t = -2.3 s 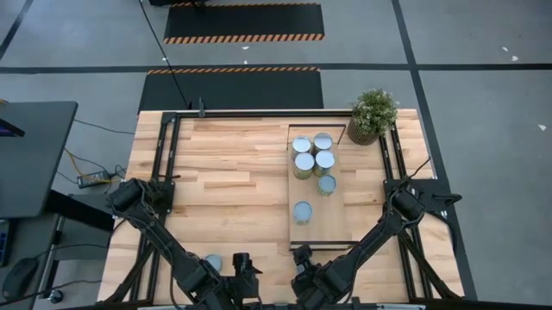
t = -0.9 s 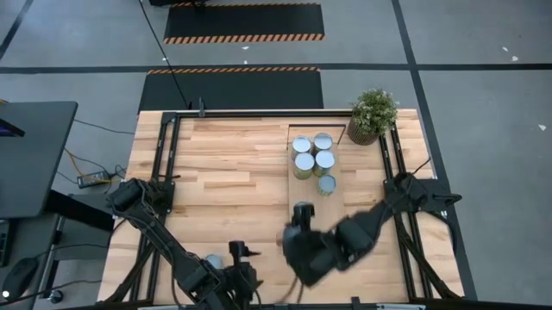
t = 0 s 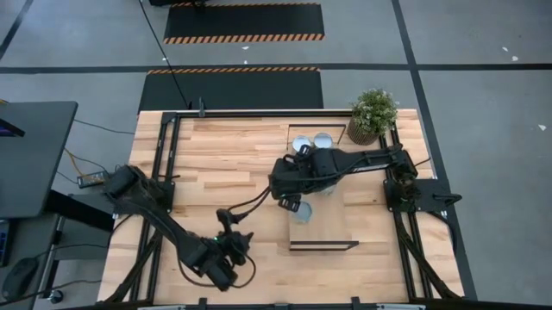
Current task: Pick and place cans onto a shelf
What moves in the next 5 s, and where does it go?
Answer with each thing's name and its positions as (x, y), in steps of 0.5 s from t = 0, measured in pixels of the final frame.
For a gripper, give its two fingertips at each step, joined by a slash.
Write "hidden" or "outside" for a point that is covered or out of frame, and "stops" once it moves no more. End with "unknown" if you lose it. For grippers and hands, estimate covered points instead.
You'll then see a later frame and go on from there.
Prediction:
robot's left gripper: (248, 214)/(253, 232) (261, 206)/(264, 224) (268, 191)/(272, 209) (264, 172)/(271, 188) (262, 160)/(269, 176) (267, 169)/(271, 186) (268, 178)/(270, 194) (269, 182)/(270, 198) (268, 182)/(269, 198) (268, 182)/(269, 198) (270, 189)/(269, 206)
robot's right gripper: (286, 188)/(294, 169) (303, 187)/(312, 170) (308, 188)/(320, 173) (300, 190)/(312, 177) (299, 191)/(312, 179) (298, 191)/(312, 178) (298, 193)/(312, 180) (296, 194)/(309, 180) (295, 197)/(309, 182) (293, 196)/(309, 182) (292, 201)/(305, 181)

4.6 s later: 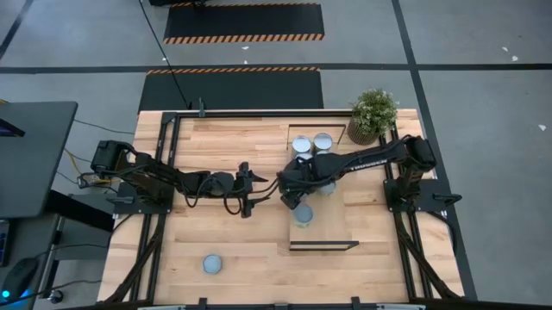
robot's left gripper: (268, 182)/(269, 198) (271, 190)/(269, 207) (280, 182)/(282, 198) (289, 182)/(293, 198) (294, 187)/(297, 202) (283, 170)/(291, 183) (284, 187)/(289, 202) (291, 191)/(294, 207) (288, 200)/(288, 216) (278, 206)/(277, 223) (262, 215)/(263, 231)
robot's right gripper: (291, 197)/(307, 181) (295, 202)/(308, 182) (312, 199)/(325, 178) (315, 199)/(330, 178) (315, 200)/(329, 179) (313, 201)/(328, 180) (315, 204)/(330, 183) (313, 200)/(325, 178) (327, 201)/(338, 182) (327, 202)/(336, 183) (322, 198)/(328, 177)

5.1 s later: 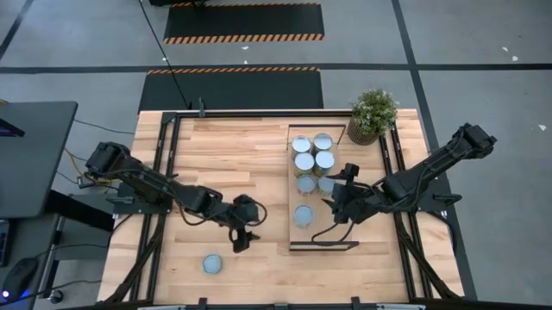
small can with teal label: (212, 264) (212, 264) (212, 264) (212, 264) hidden hidden hidden hidden (295, 201) (303, 204) (301, 210)
robot's left gripper: (260, 221)/(260, 237) (230, 240)/(235, 257) (194, 269)/(204, 283) (195, 264)/(205, 284) (208, 253)/(213, 275) (217, 251)/(221, 268) (247, 220)/(251, 238) (277, 191)/(279, 210) (298, 190)/(299, 209) (306, 194)/(306, 213) (304, 201)/(303, 220)
robot's right gripper: (322, 199)/(327, 177) (315, 197)/(320, 175) (316, 199)/(321, 177) (316, 201)/(321, 178) (316, 203)/(320, 180) (316, 204)/(320, 181) (322, 204)/(325, 182) (331, 202)/(332, 179) (324, 207)/(323, 185) (314, 209)/(310, 193) (304, 212)/(300, 199)

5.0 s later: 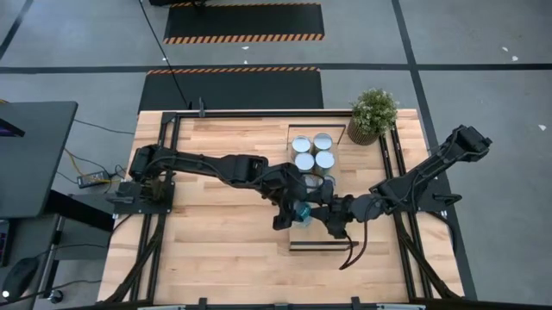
small can with teal label: (301, 210) (303, 212) (305, 209) (307, 206) (311, 203) (316, 200) (325, 199) (338, 200) (341, 203) (341, 207) (339, 208)
robot's left gripper: (304, 201)/(303, 220) (305, 203)/(302, 221) (309, 200)/(306, 219) (309, 195)/(307, 215) (312, 188)/(311, 209) (316, 187)/(315, 213) (306, 196)/(303, 222) (298, 200)/(296, 226) stops
robot's right gripper: (304, 212)/(300, 199) (301, 214)/(297, 202) (302, 212)/(298, 203) (304, 211)/(301, 203) (308, 211)/(305, 203) (307, 207)/(305, 200) (323, 208)/(320, 201) (336, 210)/(333, 203) (342, 212)/(340, 204) (338, 216)/(337, 208) (337, 217)/(335, 210)

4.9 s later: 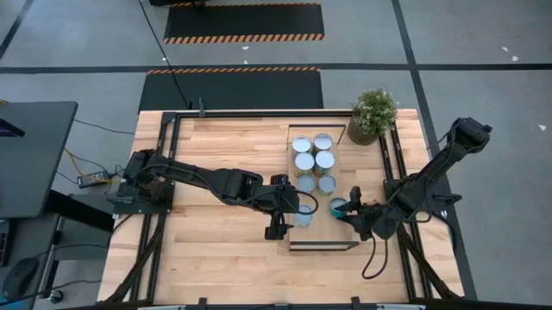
small can with teal label: (339, 208) (337, 208) (337, 208) (337, 208) (337, 208) (337, 208) (335, 206) (331, 204) (330, 203) stops
robot's right gripper: (337, 217)/(335, 209) (337, 221)/(334, 210) (335, 222)/(331, 210) (341, 217)/(337, 205) (347, 213)/(344, 200) (349, 212)/(348, 200) (347, 208)/(347, 195) (345, 204)/(346, 192) (340, 212)/(337, 200) (333, 213)/(329, 203) (329, 212)/(326, 201)

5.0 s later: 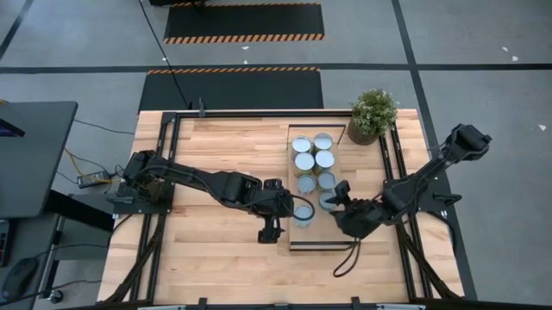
can with light green label: (303, 216) (303, 216) (303, 216) (310, 220) (315, 222) (319, 223) (320, 223) (320, 223) (320, 223) (322, 223) (325, 222)
robot's left gripper: (286, 204)/(284, 230) (278, 220)/(277, 245) (283, 209)/(286, 230) (293, 215)/(295, 227) (298, 217)/(300, 228) (306, 219)/(307, 230) (300, 218)/(301, 230) (287, 220)/(287, 230) (283, 225)/(283, 234) (279, 226)/(278, 235) (278, 226)/(278, 235)
robot's right gripper: (329, 212)/(326, 201) (336, 213)/(333, 200) (339, 215)/(336, 201) (339, 215)/(336, 201) (338, 216)/(335, 202) (338, 219)/(335, 205) (338, 221)/(335, 207) (328, 222)/(324, 209) (316, 225)/(312, 212) (315, 224)/(310, 212) (324, 225)/(320, 213)

